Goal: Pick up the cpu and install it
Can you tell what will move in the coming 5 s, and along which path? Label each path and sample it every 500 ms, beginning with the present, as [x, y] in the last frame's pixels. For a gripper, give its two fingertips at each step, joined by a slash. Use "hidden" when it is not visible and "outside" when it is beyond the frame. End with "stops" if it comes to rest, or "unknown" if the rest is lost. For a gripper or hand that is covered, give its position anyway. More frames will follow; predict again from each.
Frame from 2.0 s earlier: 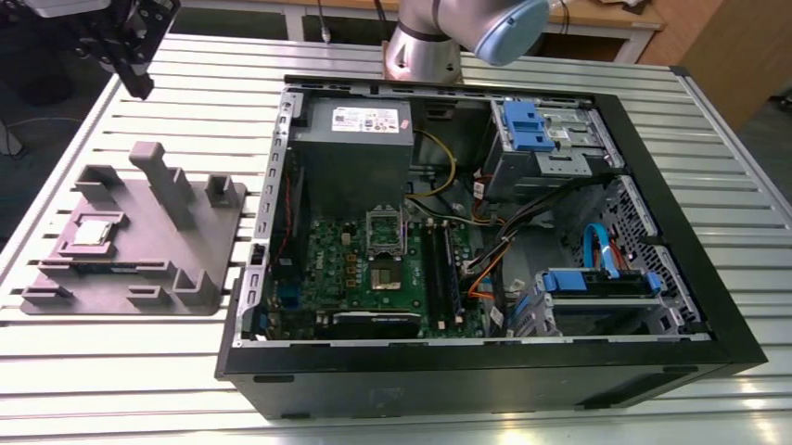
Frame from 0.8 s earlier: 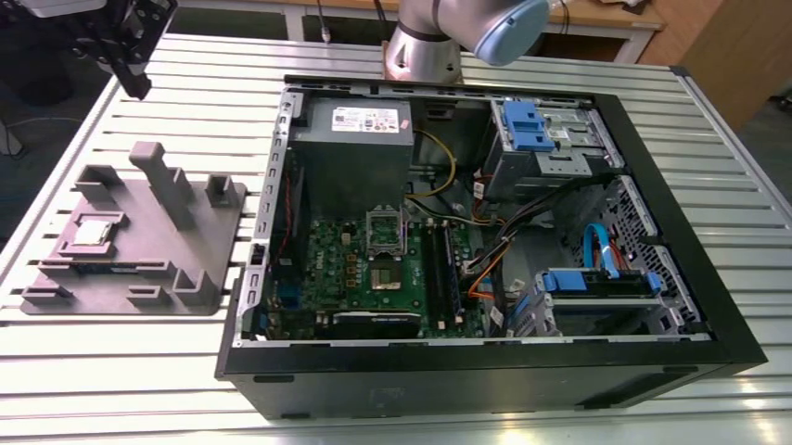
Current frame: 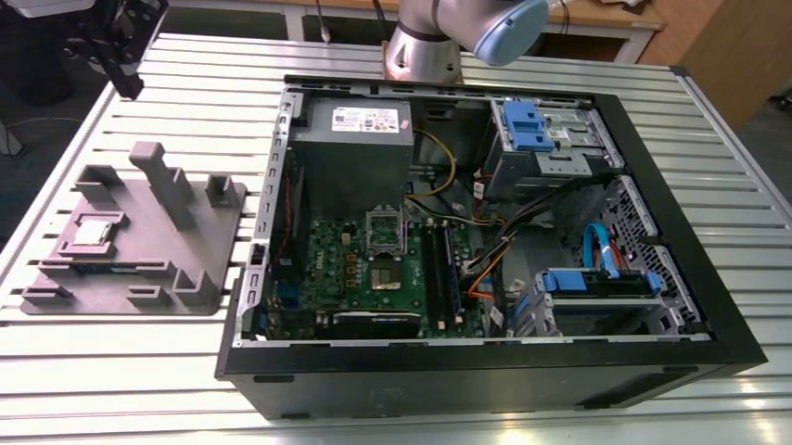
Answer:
gripper: [135, 108]/[134, 108] [125, 109]/[125, 109] [116, 110]/[116, 110] [109, 113]/[109, 113] [105, 117]/[105, 117] [101, 121]/[100, 121] [96, 126]/[96, 126] [92, 131]/[92, 131] [87, 136]/[87, 136] [85, 139]/[84, 139] [81, 144]/[81, 144]

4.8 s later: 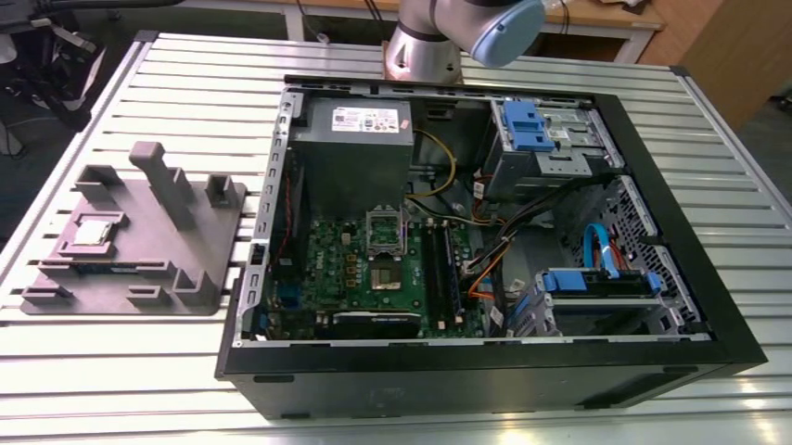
gripper: [83, 141]/[83, 141] [81, 145]/[81, 145] [81, 145]/[81, 145] [81, 145]/[81, 145] [78, 147]/[78, 147] [73, 152]/[73, 152] [70, 161]/[70, 161] [69, 172]/[69, 172] [68, 180]/[68, 180] [68, 187]/[68, 187] [68, 192]/[67, 192]

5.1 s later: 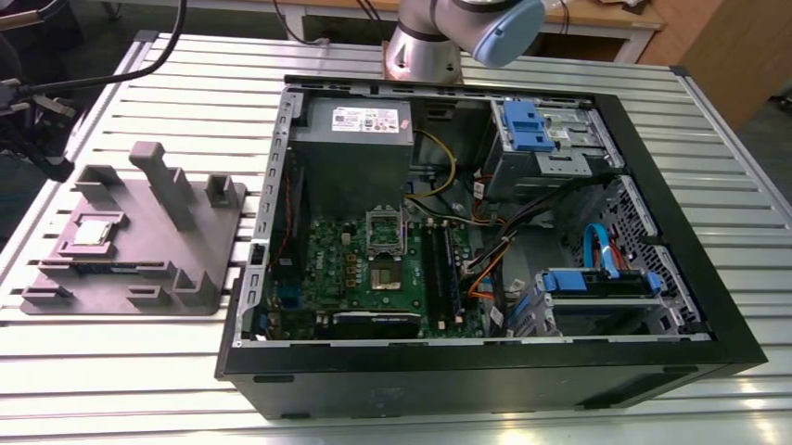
gripper: [67, 193]/[67, 193] [66, 197]/[66, 197] [68, 203]/[68, 203] [68, 207]/[68, 207] [68, 207]/[67, 207] [68, 208]/[68, 208] [69, 212]/[69, 212] [71, 217]/[71, 217] stops

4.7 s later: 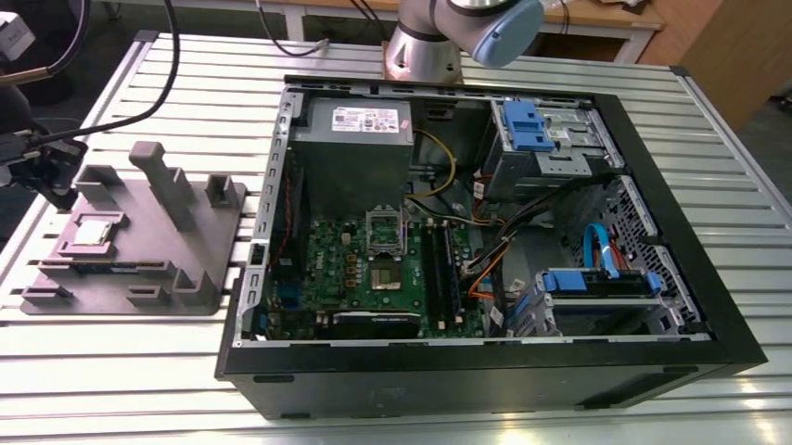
gripper: [72, 222]/[72, 222] [72, 222]/[72, 222] [74, 224]/[74, 224] [75, 225]/[75, 225] [75, 225]/[75, 225] [77, 225]/[74, 225] [85, 226]/[66, 225] [91, 226]/[58, 224] [93, 228]/[61, 227] [98, 232]/[65, 231] [101, 236]/[69, 235]

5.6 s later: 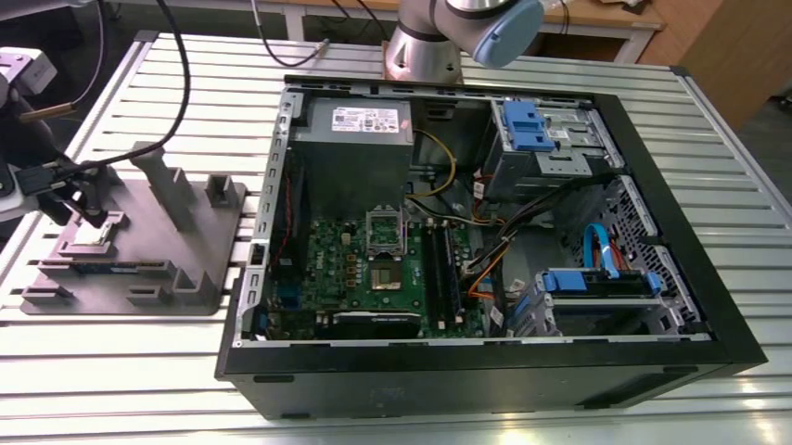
gripper: [104, 240]/[73, 238] [106, 242]/[74, 240] [106, 242]/[74, 240] [109, 242]/[72, 241] [113, 246]/[76, 245] [114, 247]/[78, 246] [114, 248]/[78, 246] [114, 248]/[78, 247] [116, 248]/[74, 246] stops

